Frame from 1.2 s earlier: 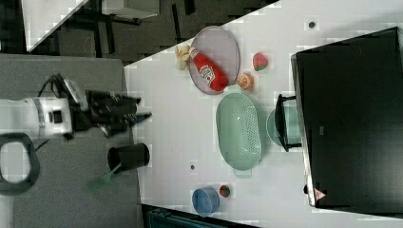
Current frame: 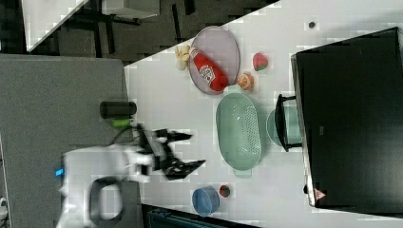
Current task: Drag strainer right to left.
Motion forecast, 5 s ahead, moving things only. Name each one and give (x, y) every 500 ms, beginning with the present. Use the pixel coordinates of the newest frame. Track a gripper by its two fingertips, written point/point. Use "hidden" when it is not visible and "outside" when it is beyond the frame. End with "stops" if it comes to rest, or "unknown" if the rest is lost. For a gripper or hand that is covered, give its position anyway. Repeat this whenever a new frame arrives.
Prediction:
green oval strainer: (239, 131) (239, 131) (237, 131) (234, 131) (228, 133) (217, 134) (206, 136) (195, 136) (186, 134) (179, 134) (173, 135)
black robot gripper: (193, 135)/(206, 161) (217, 127)/(225, 153) (231, 123)/(236, 148) (232, 123)/(237, 148) (221, 126)/(227, 148) (211, 127)/(216, 149) (202, 127)/(205, 149) (193, 126)/(194, 148) (184, 124)/(185, 145) (177, 124)/(178, 145) (173, 126)/(173, 147)

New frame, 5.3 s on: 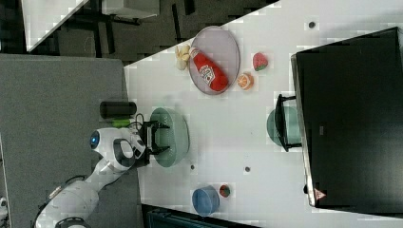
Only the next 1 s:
black robot gripper: (170, 127)/(170, 147) (146, 123)/(150, 141) (122, 118)/(131, 134)

